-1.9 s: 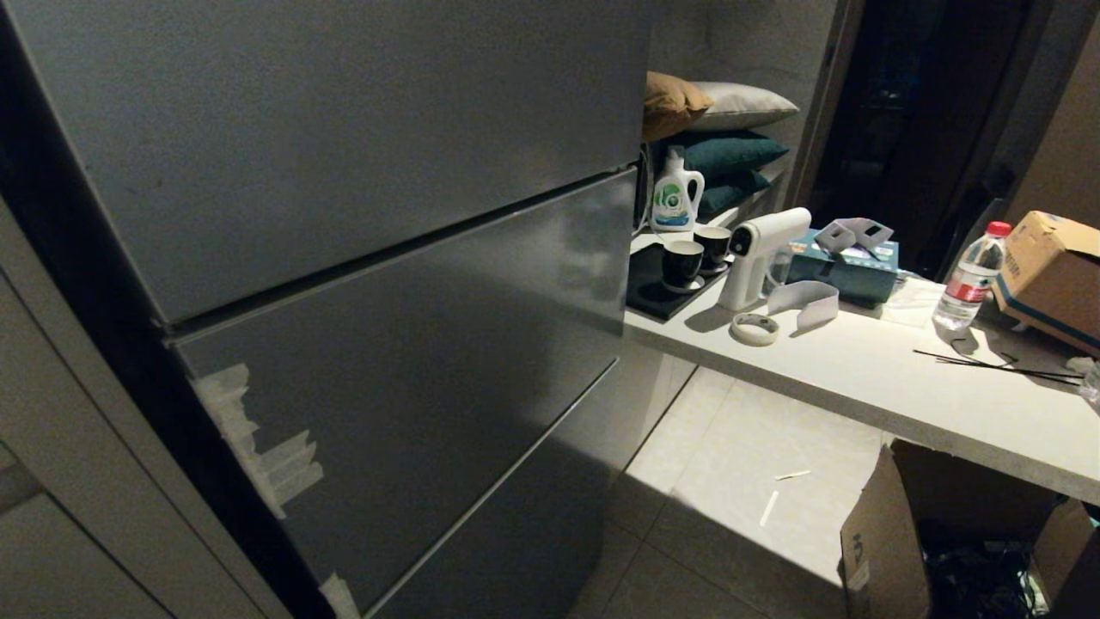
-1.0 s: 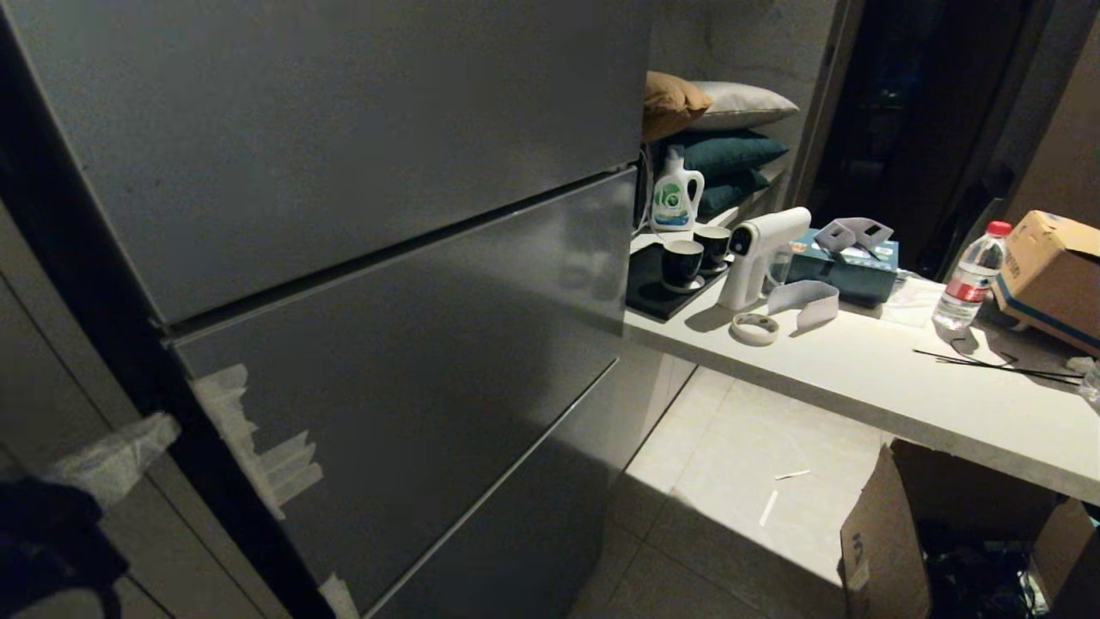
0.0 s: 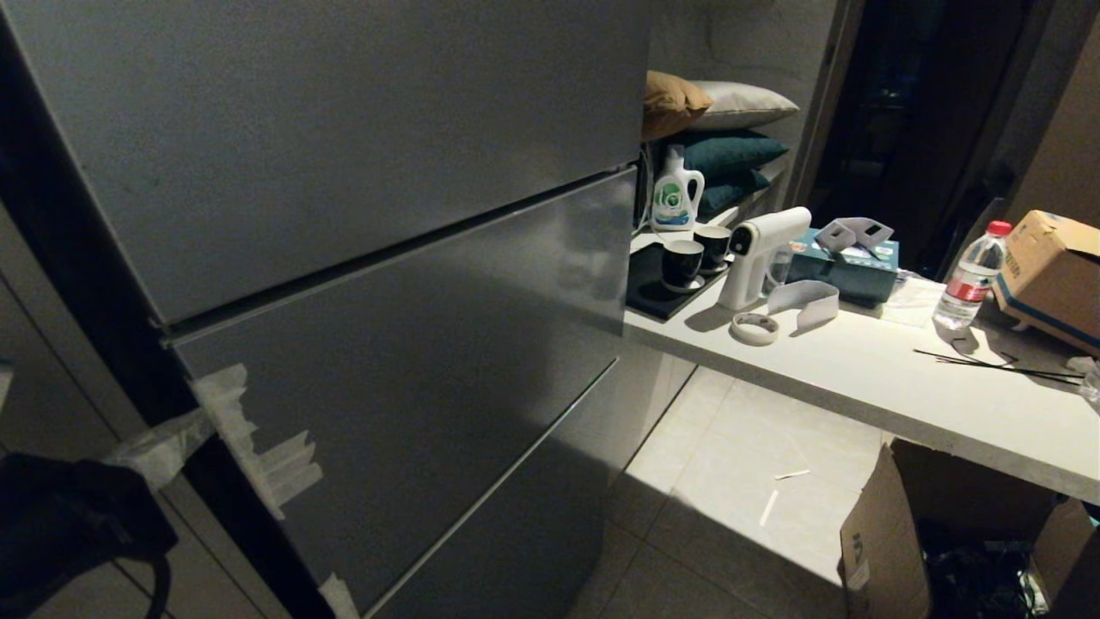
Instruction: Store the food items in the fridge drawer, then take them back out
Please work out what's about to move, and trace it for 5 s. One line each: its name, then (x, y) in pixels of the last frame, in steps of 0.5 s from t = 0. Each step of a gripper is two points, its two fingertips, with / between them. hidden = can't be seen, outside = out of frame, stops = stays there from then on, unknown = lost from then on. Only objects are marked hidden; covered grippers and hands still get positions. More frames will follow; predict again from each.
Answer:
left gripper: (204, 413)/(211, 423) (221, 432)/(226, 443) (234, 445)/(241, 456) (237, 485)/(245, 498) (240, 524)/(250, 540) (210, 465)/(220, 478) (199, 410)/(209, 422) (194, 404)/(203, 416) (155, 414)/(165, 428) (183, 400)/(190, 411) (199, 397)/(206, 407)

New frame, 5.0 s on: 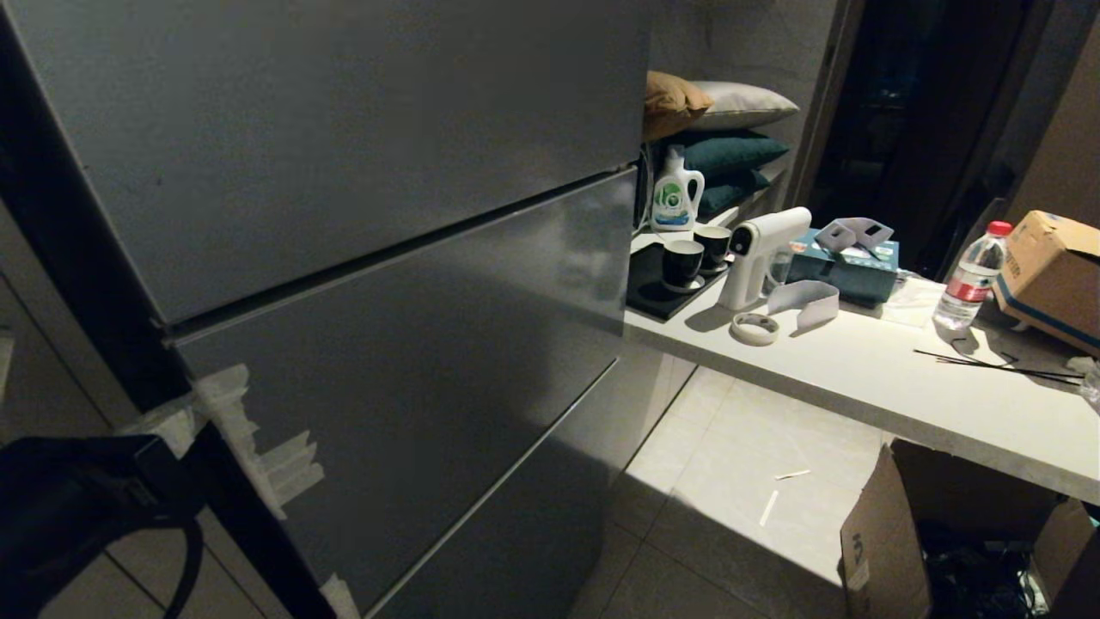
gray fridge door with tape: (456, 370) (476, 381) (504, 396) (552, 411) (688, 392) (815, 372) (819, 332) (816, 319) (815, 316) (850, 322) (926, 334)
clear plastic fridge drawer: hidden hidden hidden (438, 380) (438, 380) (438, 380) (438, 380) (438, 380) (438, 380) (479, 376) (566, 367)
left gripper: (199, 397)/(206, 407) (249, 421)/(256, 433) (340, 470)/(348, 486) (399, 546)/(408, 565) (302, 506)/(312, 523) (211, 469)/(223, 485) outside outside outside outside outside

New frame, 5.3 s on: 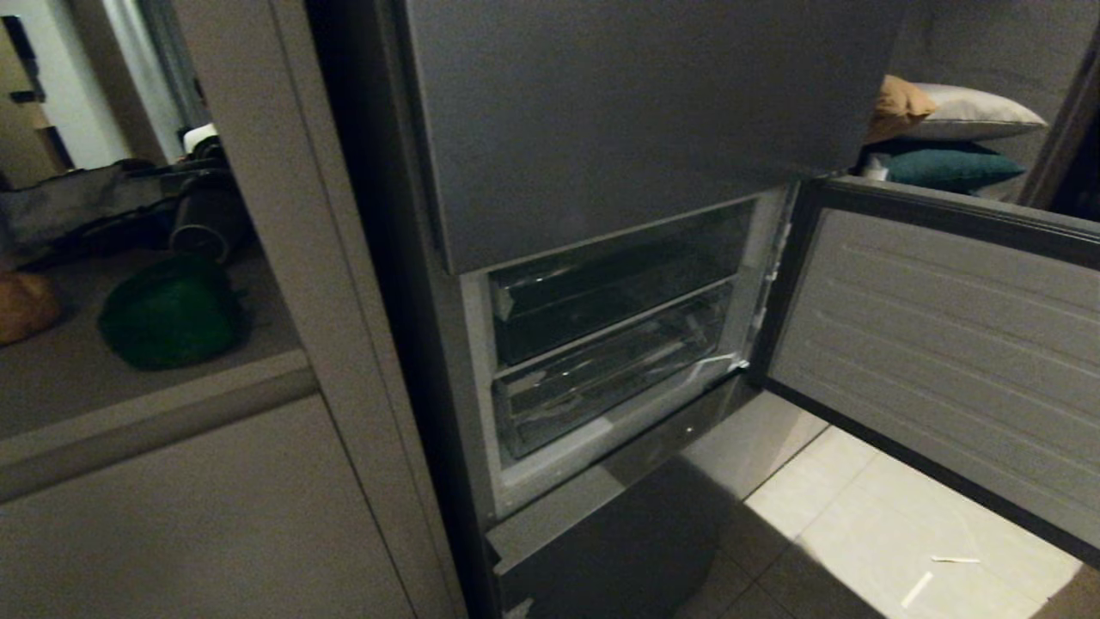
gray fridge door with tape: (966, 340) (1012, 351) (1053, 361) (1053, 359) (1051, 356) (1050, 353) (1059, 319) (1063, 308) stops
clear plastic fridge drawer: (612, 363) (701, 371) (779, 378) (780, 376) (780, 373) (780, 370) (790, 342) (793, 332) stops
right gripper: outside outside outside outside outside (904, 521)/(909, 514) (897, 513)/(903, 506) (836, 469)/(842, 462) (754, 411)/(763, 404) (706, 405)/(746, 383) (675, 388)/(732, 362)

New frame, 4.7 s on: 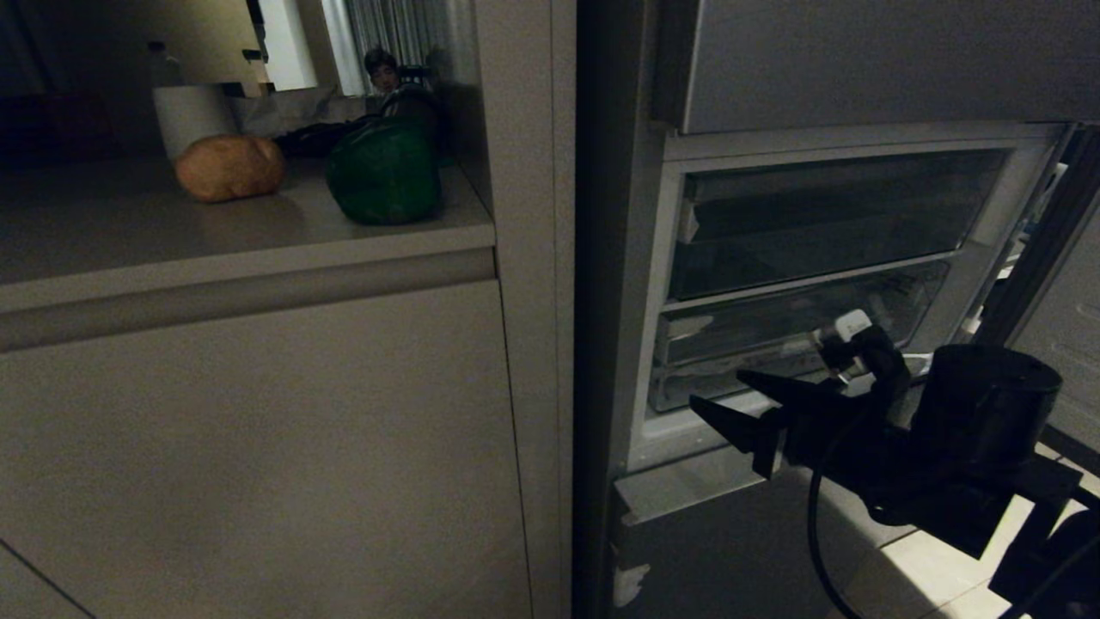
right gripper: (691, 401)/(739, 373) (668, 383)/(729, 357) (665, 378)/(732, 354) (657, 373)/(728, 352) (652, 368)/(727, 349) (653, 364)/(729, 346) (654, 360)/(721, 345) (663, 364)/(710, 352) (676, 374)/(708, 364) (690, 384)/(706, 377) (689, 391)/(710, 382)

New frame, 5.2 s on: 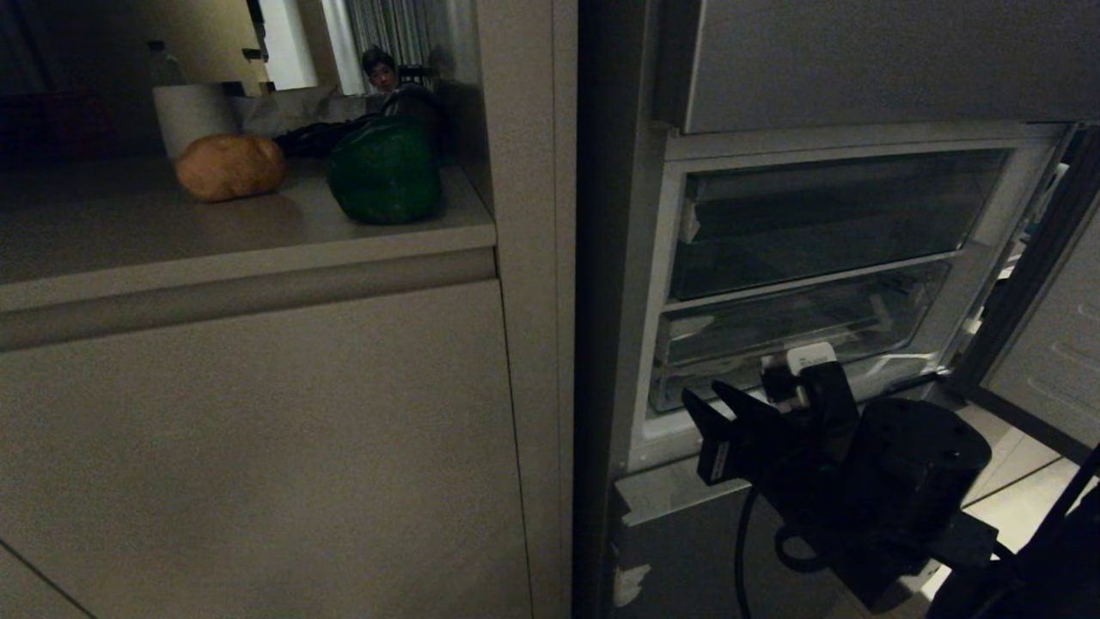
clear plastic fridge drawer: (794, 330) (794, 330) (794, 330) (794, 330) (794, 330) (794, 330) (794, 330) (800, 336) (816, 351) (824, 359) (832, 367)
right gripper: (684, 392)/(713, 382) (664, 372)/(723, 361) (653, 373)/(722, 359) (653, 363)/(722, 348) (655, 358)/(722, 343) (658, 347)/(701, 338) (662, 349)/(674, 346) (672, 362)/(682, 358) (698, 395)/(708, 390) (721, 429)/(756, 411) (743, 462)/(804, 431)

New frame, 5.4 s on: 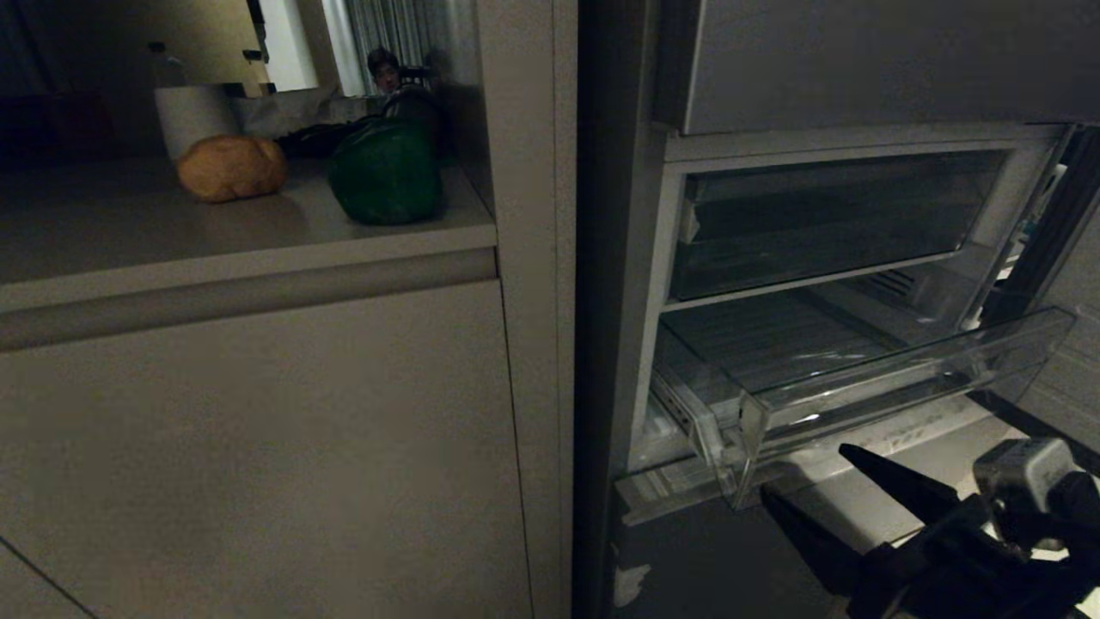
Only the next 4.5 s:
clear plastic fridge drawer: (839, 373) (839, 373) (839, 373) (839, 373) (839, 373) (850, 388) (874, 421) (904, 456) stops
right gripper: (761, 488)/(842, 447) (846, 424)/(899, 401) (874, 370)/(897, 358) (869, 336)/(876, 331) (842, 337)/(849, 332) (859, 361)/(866, 356) (910, 403)/(916, 396) (977, 442)/(984, 435) (1012, 442)/(1019, 435) (1031, 442)/(1038, 435)

